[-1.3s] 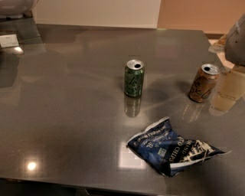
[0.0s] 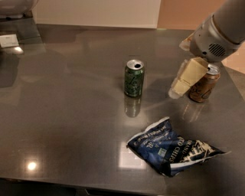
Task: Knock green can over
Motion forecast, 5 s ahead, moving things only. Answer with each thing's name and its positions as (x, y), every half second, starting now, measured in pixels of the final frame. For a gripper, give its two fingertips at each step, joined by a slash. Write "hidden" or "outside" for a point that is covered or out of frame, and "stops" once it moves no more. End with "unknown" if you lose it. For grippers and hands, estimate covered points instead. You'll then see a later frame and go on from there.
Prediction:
green soda can: (134, 78) (134, 78) (134, 78) (134, 78) (134, 77) (136, 73) (141, 74) (149, 77) (152, 82) (152, 87) (139, 95)
robot gripper: (173, 96)/(181, 47) (156, 96)/(167, 51) (139, 95)/(153, 55) (134, 89)/(143, 62) (129, 83)/(133, 70) (131, 80)/(135, 66) (138, 82)/(141, 67) (147, 86)/(148, 71) (152, 91)/(152, 75) (153, 96)/(152, 80) (154, 105)/(146, 74)

